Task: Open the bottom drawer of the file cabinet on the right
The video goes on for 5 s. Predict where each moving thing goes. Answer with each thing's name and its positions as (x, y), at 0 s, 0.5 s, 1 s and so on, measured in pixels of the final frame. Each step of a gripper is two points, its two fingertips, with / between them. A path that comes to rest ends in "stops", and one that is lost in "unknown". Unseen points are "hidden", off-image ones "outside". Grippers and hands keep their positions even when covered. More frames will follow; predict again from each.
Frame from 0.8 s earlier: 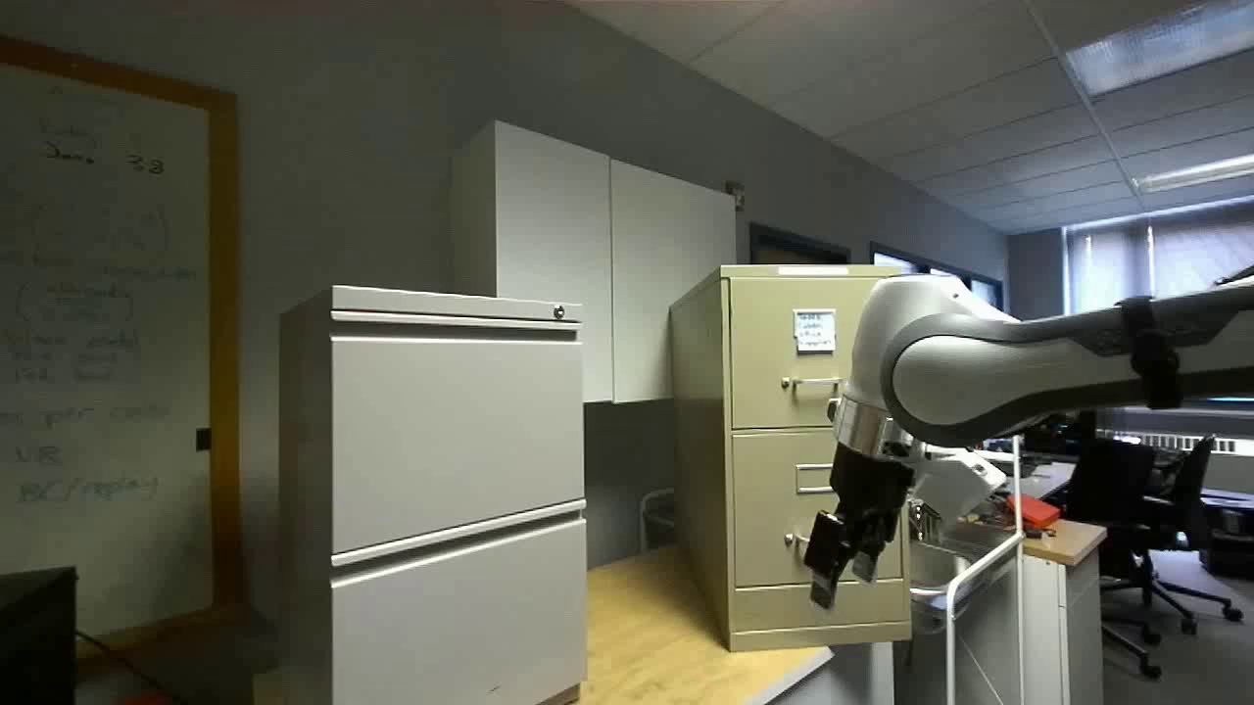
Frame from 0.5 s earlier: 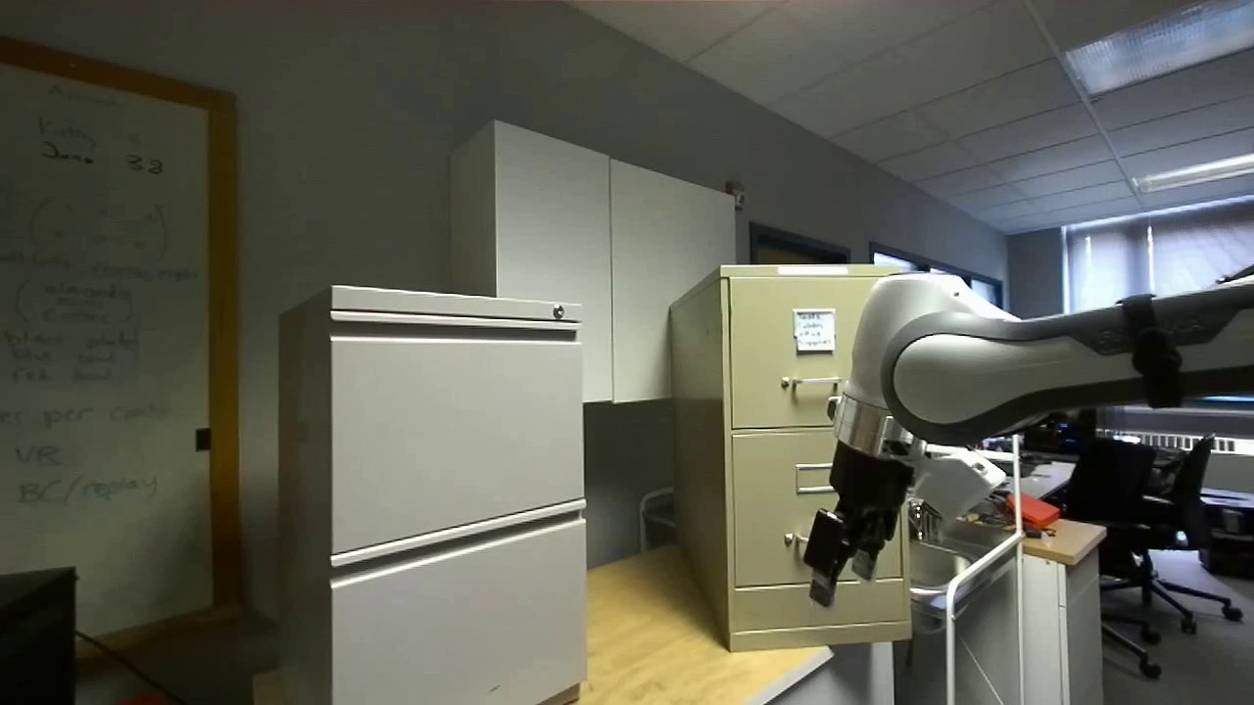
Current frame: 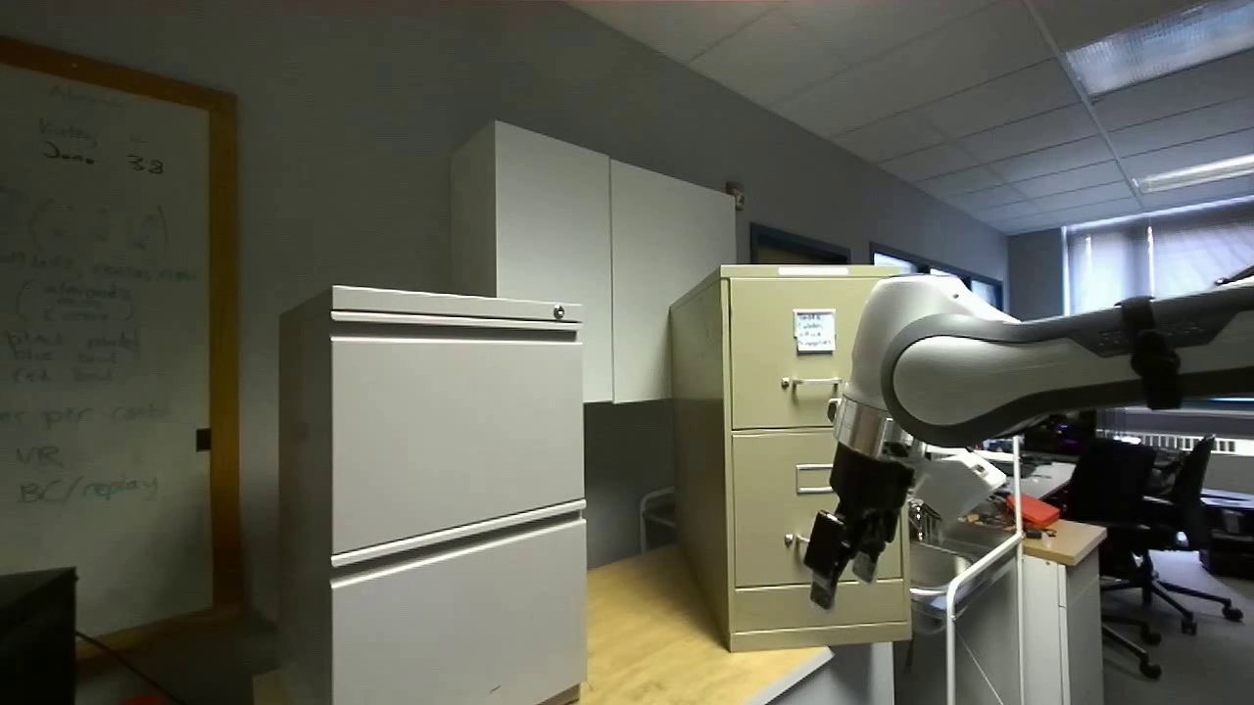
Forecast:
gripper: (861, 576)/(824, 600) (831, 574)/(790, 592) (783, 536)/(738, 537) (792, 521)/(749, 503) (812, 523)/(774, 492) (828, 551)/(797, 514) (832, 577)/(806, 537) (853, 564)/(829, 523) (834, 560)/(814, 520) (831, 571)/(814, 538) (819, 556)/(811, 540)

